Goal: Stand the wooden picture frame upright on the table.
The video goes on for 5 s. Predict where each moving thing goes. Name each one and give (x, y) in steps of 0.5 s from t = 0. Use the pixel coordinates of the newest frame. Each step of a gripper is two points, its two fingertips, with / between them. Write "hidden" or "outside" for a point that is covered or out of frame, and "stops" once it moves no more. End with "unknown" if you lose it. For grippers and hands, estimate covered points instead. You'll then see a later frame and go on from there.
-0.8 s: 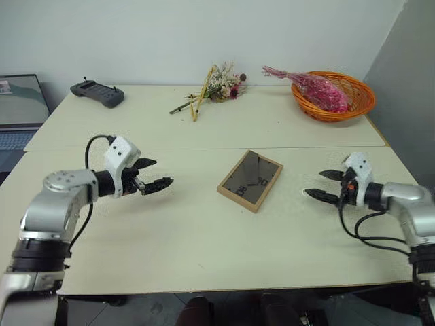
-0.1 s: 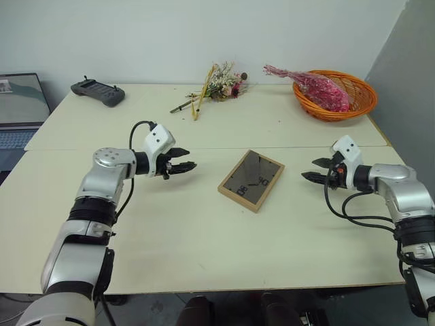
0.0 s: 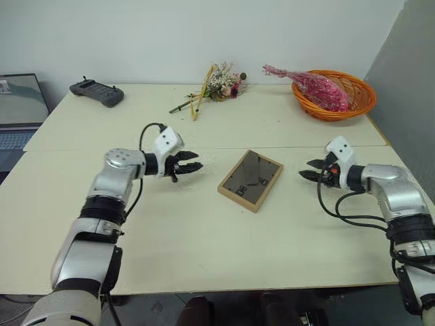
wooden picture frame: (251, 181) (247, 181) (232, 190) (219, 199) (216, 200) (216, 200) (213, 201) (211, 201) (216, 181) (218, 167) (218, 166)
left gripper: (198, 156)/(203, 165) (218, 182)/(220, 185) (213, 206)/(214, 208) (193, 212)/(194, 214) (179, 207)/(178, 210) (182, 206)/(178, 209) (202, 209)/(197, 214) (208, 209)/(203, 214) (211, 195)/(206, 199) (212, 183)/(208, 187) (212, 183)/(208, 187)
right gripper: (307, 163)/(298, 173) (275, 165)/(273, 169) (253, 178)/(253, 180) (241, 189)/(240, 191) (246, 186)/(245, 188) (248, 187)/(247, 188) (238, 194)/(237, 196) (235, 195)/(233, 197) (246, 173)/(243, 176) (235, 148)/(228, 159) (225, 143)/(213, 165)

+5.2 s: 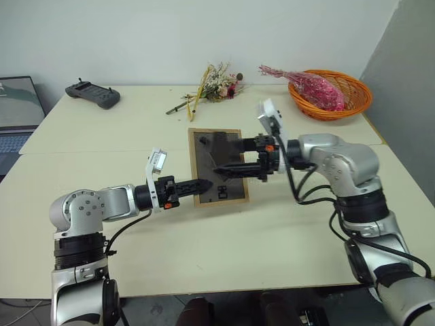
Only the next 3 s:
wooden picture frame: (218, 166) (220, 177) (226, 181) (233, 183) (237, 183) (230, 138) (225, 150)
left gripper: (213, 183)/(209, 188) (212, 193)/(208, 196) (216, 196)/(212, 199) (222, 198)/(217, 202) (220, 183)/(209, 194) (175, 166)/(197, 177) (178, 170)/(203, 186)
right gripper: (226, 145)/(213, 170) (272, 150)/(266, 177) (247, 142)/(247, 168) (239, 149)/(247, 170) (242, 158)/(247, 164) (233, 149)/(232, 156) (225, 172)/(229, 169)

